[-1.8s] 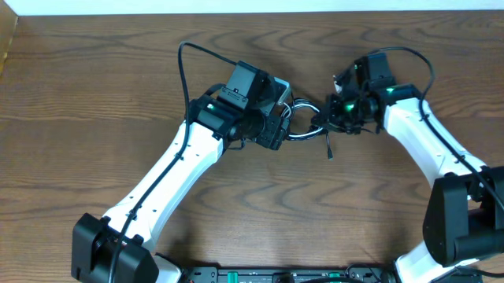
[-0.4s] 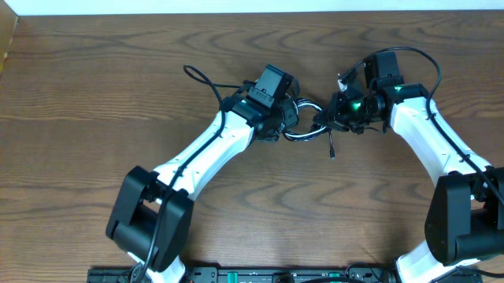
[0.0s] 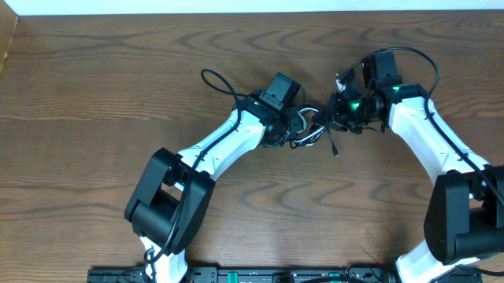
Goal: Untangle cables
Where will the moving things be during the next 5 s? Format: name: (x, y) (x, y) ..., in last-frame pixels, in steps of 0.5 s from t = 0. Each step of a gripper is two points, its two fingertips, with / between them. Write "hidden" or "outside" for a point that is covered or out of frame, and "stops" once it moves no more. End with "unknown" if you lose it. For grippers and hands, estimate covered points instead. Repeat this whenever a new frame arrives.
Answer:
black cable: (310, 127) (313, 122) (300, 129) (295, 132) (295, 132) (299, 133) (277, 95) (298, 115) (322, 139) (338, 156) (338, 160)
white cable: (306, 125) (312, 120) (300, 127) (295, 130) (295, 130) (299, 131) (277, 97) (298, 116) (321, 139) (337, 155) (338, 156)
robot's left gripper: (291, 132)/(293, 131) (294, 125)/(296, 124) (295, 98)/(296, 99) (280, 106)/(285, 110) (271, 134)/(284, 132) (280, 133)/(281, 132) (258, 88)/(260, 89) (250, 83)/(251, 83) (288, 107)/(294, 112) (321, 130)/(339, 144) (280, 109)/(305, 113)
robot's right gripper: (314, 120)/(314, 120) (320, 119)/(323, 120) (313, 114)/(334, 118) (329, 104)/(350, 110) (335, 104)/(357, 112) (335, 104)/(357, 112) (336, 105)/(358, 113) (381, 101)/(402, 114) (400, 100)/(417, 116) (397, 99)/(415, 115) (352, 104)/(373, 112)

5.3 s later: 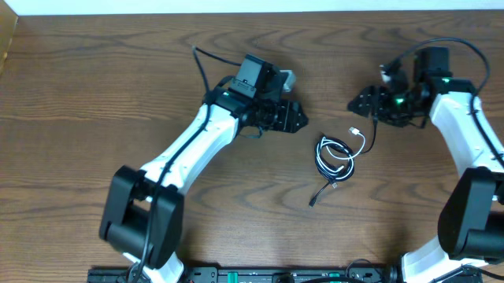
black cable: (338, 160) (338, 160) (338, 160) (329, 159) (312, 126) (302, 96) (304, 86) (300, 83) (302, 82) (311, 84) (320, 100)
white cable: (338, 156) (338, 156) (338, 156) (330, 156) (314, 122) (302, 92) (306, 78) (305, 72) (305, 71) (313, 72) (320, 90)
robot's left gripper: (289, 119)/(309, 121) (320, 133)/(334, 138) (322, 135)/(332, 139) (321, 137)/(324, 139) (304, 95)/(306, 95) (302, 79)/(303, 79) (308, 73)/(309, 72) (317, 70)/(318, 69) (318, 64)/(318, 64) (314, 52)/(314, 51) (289, 22)/(290, 22)
robot's right gripper: (350, 106)/(371, 114) (379, 107)/(399, 119) (377, 107)/(398, 119) (377, 107)/(397, 120) (340, 91)/(353, 97) (309, 95)/(327, 96) (313, 76)/(334, 80) (307, 71)/(326, 77) (299, 72)/(316, 78) (298, 77)/(312, 85) (336, 106)/(353, 119)

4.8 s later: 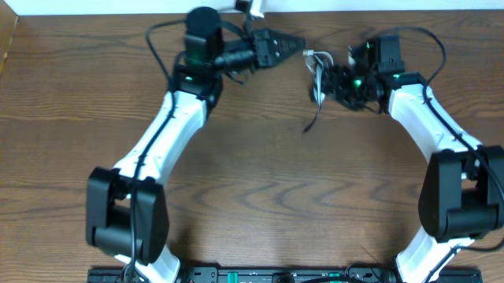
black cable: (318, 87) (313, 102) (308, 104) (308, 104) (307, 104) (307, 104) (307, 110) (314, 113) (310, 113) (303, 111) (308, 104)
white cable: (319, 76) (312, 95) (306, 98) (306, 98) (306, 98) (306, 98) (309, 104) (317, 108) (311, 108) (303, 107) (307, 99)
robot's left gripper: (302, 39)/(302, 39) (287, 40)/(288, 40) (286, 79)/(293, 79) (281, 81)/(297, 82) (274, 82)/(291, 83) (284, 88)/(290, 89) (287, 94)/(293, 95) (298, 99)/(300, 99) (298, 101)/(299, 101) (307, 85)/(308, 85) (306, 79)/(307, 79)
robot's right gripper: (317, 87)/(334, 98) (337, 109)/(355, 119) (337, 99)/(356, 109) (336, 103)/(356, 112) (336, 104)/(357, 112) (336, 104)/(357, 112) (330, 103)/(351, 111) (328, 108)/(349, 115) (328, 102)/(350, 109) (317, 95)/(337, 101) (309, 89)/(325, 94)

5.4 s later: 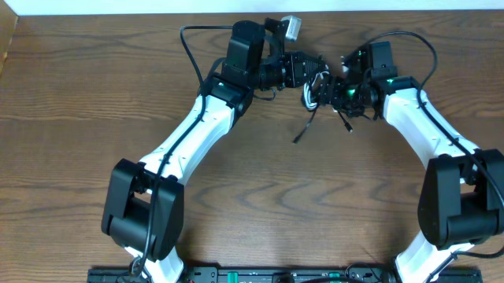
black cable: (318, 97) (327, 105) (325, 105) (326, 105) (326, 105) (326, 105) (322, 108) (319, 101) (317, 93) (317, 96) (317, 90)
white cable: (314, 90) (330, 103) (328, 104) (329, 104) (331, 105) (331, 105) (329, 107) (323, 96) (317, 84) (317, 88) (317, 83)
robot's left gripper: (323, 62)/(324, 62) (306, 42)/(307, 42) (296, 80)/(297, 80) (301, 90)/(315, 88) (304, 103)/(319, 102) (313, 105)/(315, 105) (315, 97)/(318, 98) (314, 73)/(316, 73) (306, 75)/(307, 75) (309, 79)/(310, 79) (309, 79)/(310, 79)
robot's right gripper: (313, 95)/(332, 103) (335, 111)/(353, 121) (330, 111)/(348, 118) (337, 111)/(352, 118) (339, 112)/(355, 120) (340, 113)/(357, 120) (342, 116)/(358, 123) (328, 106)/(343, 110) (332, 98)/(343, 100) (323, 93)/(334, 87) (328, 85)/(328, 85)

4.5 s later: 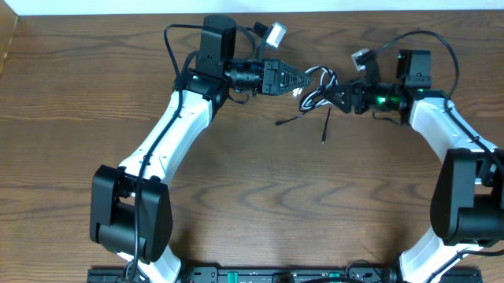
black cable: (317, 96) (317, 90) (315, 83) (314, 78) (319, 81) (315, 82) (309, 78) (306, 98) (303, 115) (304, 119) (304, 119)
white cable: (317, 88) (317, 83) (314, 75) (313, 70) (317, 74) (314, 74) (309, 76) (311, 93) (307, 112) (309, 118) (309, 118)
robot's left gripper: (309, 79)/(310, 79) (309, 79)/(310, 79) (285, 61)/(286, 60) (298, 51)/(298, 51) (305, 55)/(305, 55) (309, 56)/(309, 55) (309, 56)/(309, 56) (283, 44)/(284, 43) (243, 73)/(271, 65) (238, 76)/(267, 73) (271, 96)/(291, 98)
robot's right gripper: (323, 93)/(334, 87) (328, 85)/(328, 85) (333, 92)/(335, 92) (329, 91)/(339, 81) (333, 86)/(344, 70) (317, 76)/(324, 59) (307, 67)/(307, 67) (315, 98)/(315, 98) (309, 115)/(309, 115) stops

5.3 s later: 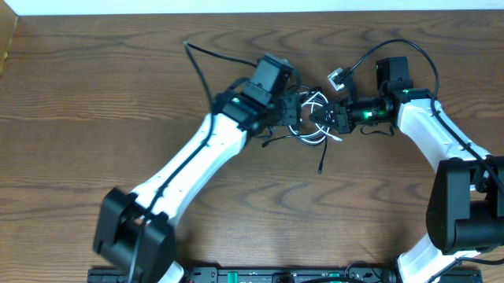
black cable: (304, 119) (307, 119) (311, 118) (314, 117) (314, 116) (314, 116) (314, 116) (315, 114) (315, 113) (311, 112) (280, 105)
white cable: (309, 118) (313, 121) (317, 122) (317, 119) (317, 115) (317, 115) (318, 114) (319, 111) (318, 110) (313, 108) (283, 105)
robot's left gripper: (283, 109)/(302, 108) (294, 112)/(302, 111) (298, 110)/(300, 110) (315, 101)/(316, 101) (301, 93)/(303, 93) (306, 117)/(311, 117) (301, 118)/(308, 118) (292, 107)/(302, 107) (289, 100)/(290, 100) (275, 96)/(284, 95) (264, 93)/(271, 91)
robot's right gripper: (311, 116)/(311, 116) (312, 116)/(312, 116) (315, 115)/(315, 115) (319, 114)/(319, 114) (321, 114)/(322, 114) (322, 114)/(322, 114) (322, 114)/(322, 114) (321, 113)/(321, 113) (317, 114)/(318, 114) (315, 115)/(316, 115) (313, 117)/(321, 114)

